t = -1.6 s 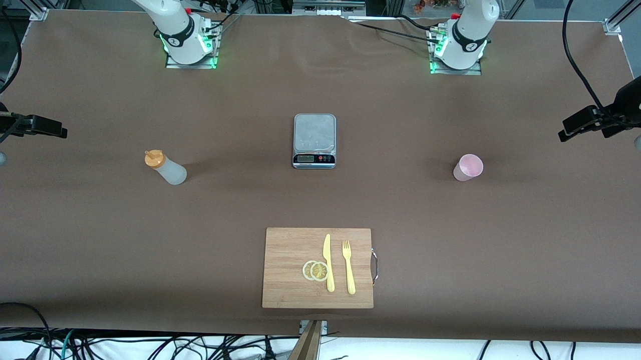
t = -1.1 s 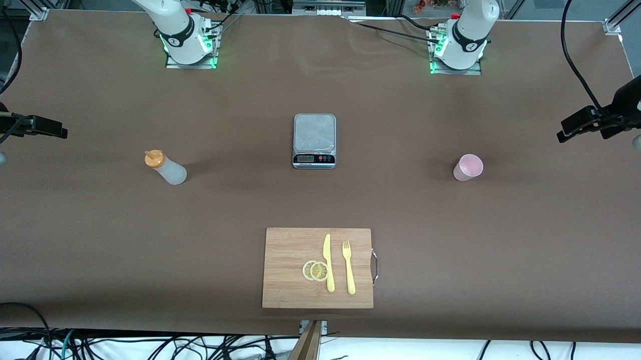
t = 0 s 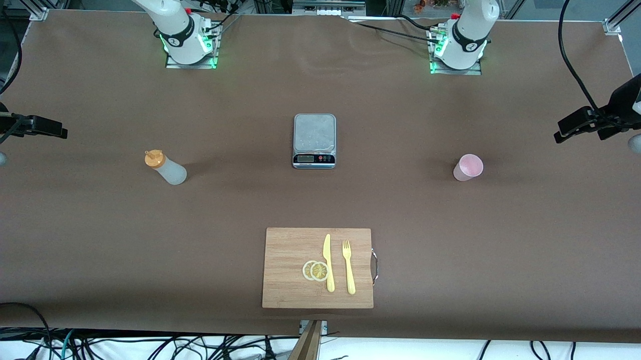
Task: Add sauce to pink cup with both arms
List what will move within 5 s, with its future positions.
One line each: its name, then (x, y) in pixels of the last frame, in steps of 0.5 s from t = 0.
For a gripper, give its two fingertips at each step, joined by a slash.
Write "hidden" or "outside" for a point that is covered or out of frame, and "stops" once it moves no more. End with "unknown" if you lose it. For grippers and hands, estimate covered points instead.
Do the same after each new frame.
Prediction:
robot's left gripper: (557, 139)/(597, 135) (557, 139)/(597, 135) (557, 139)/(597, 136) (560, 140)/(599, 136) (555, 140)/(593, 135) (513, 157)/(546, 153) (490, 163)/(520, 159) (485, 162)/(512, 159) (479, 160)/(505, 157) (474, 159)/(499, 157) (471, 162)/(491, 160)

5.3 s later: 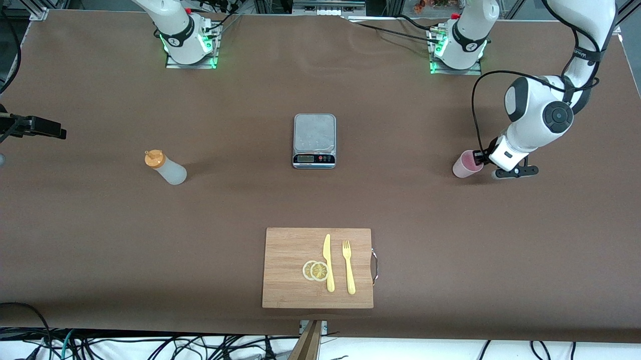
pink cup: (467, 164) (463, 162) (431, 154) (372, 138) (318, 124) (311, 130) stops
robot's left gripper: (476, 163)/(484, 162) (475, 163)/(476, 163) (447, 153)/(448, 153) (380, 133)/(381, 132) (325, 118)/(327, 118) (321, 125)/(322, 124) (321, 128)/(322, 128) (316, 130)/(327, 126) (311, 132)/(332, 125) (312, 133)/(335, 124) (336, 149)/(361, 138)

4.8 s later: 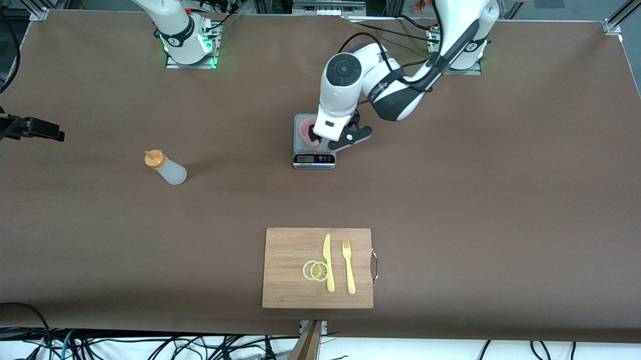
sauce bottle with orange cap: (166, 168) (166, 168) (166, 168) (166, 168) (166, 168) (166, 168) (166, 168) (167, 168) (169, 168) (169, 172) (169, 184)
robot's left gripper: (320, 139)/(344, 129) (385, 172)/(412, 161) (478, 198)/(506, 190) (533, 199)/(561, 193) (551, 170)/(584, 165) (561, 136)/(598, 133) (556, 136)/(593, 133) (550, 139)/(586, 136) (546, 139)/(582, 137) (548, 144)/(584, 141) (548, 144)/(584, 142)
robot's right gripper: (21, 135)/(61, 137) (34, 144)/(68, 130) (67, 156)/(80, 131) (96, 164)/(99, 136) (127, 169)/(129, 141) (144, 175)/(147, 148) (157, 179)/(159, 153) (170, 178)/(171, 153) (181, 177)/(180, 152) (183, 172)/(183, 163) (180, 186)/(180, 180)

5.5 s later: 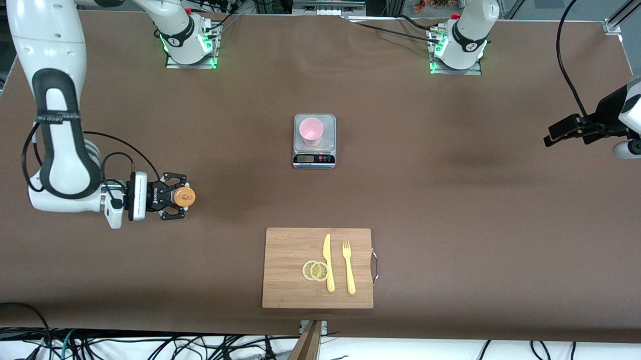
sauce bottle with orange cap: (182, 197) (203, 185) (220, 169) (237, 153) (253, 136) (263, 127) (270, 125) (271, 125) (271, 124) (274, 126) (275, 128)
robot's right gripper: (198, 200)/(199, 193) (215, 189)/(216, 181) (226, 171)/(227, 163) (249, 154)/(250, 147) (259, 140)/(260, 133) (265, 133)/(265, 127) (269, 131)/(269, 125) (267, 131)/(267, 125) (267, 131)/(268, 124) (270, 133)/(270, 127) (275, 134)/(275, 128)

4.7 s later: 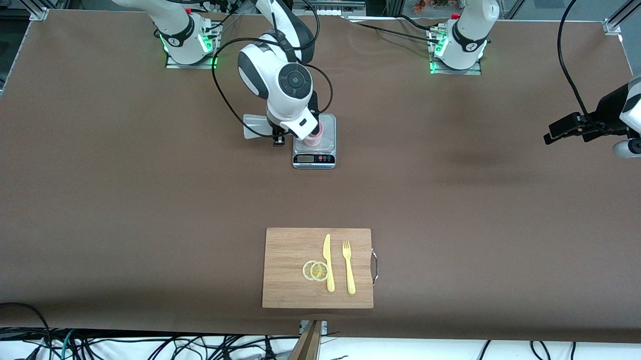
sauce bottle with orange cap: (276, 127) (273, 129) (262, 139) (251, 149) (209, 160) (172, 161) (165, 170) (171, 174) stops
robot's right gripper: (275, 135)/(274, 128) (273, 136)/(272, 130) (271, 142)/(270, 135) (259, 153)/(259, 147) (221, 165)/(221, 159) (188, 163)/(187, 157) (180, 172)/(181, 166) (185, 178)/(186, 172) (189, 177)/(190, 171) (182, 189)/(186, 166) (169, 191)/(174, 165)

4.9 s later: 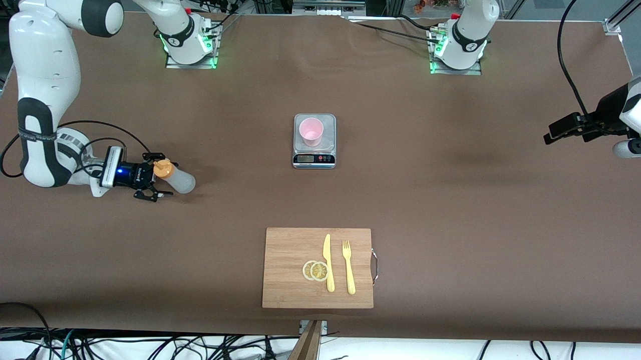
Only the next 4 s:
robot's right gripper: (173, 192)/(177, 166) (155, 189)/(160, 162) (124, 203)/(128, 174) (114, 219)/(118, 189) (103, 202)/(118, 179) (78, 175)/(110, 160) (52, 165)/(90, 150) (44, 146)/(83, 137) (57, 137)/(96, 134)

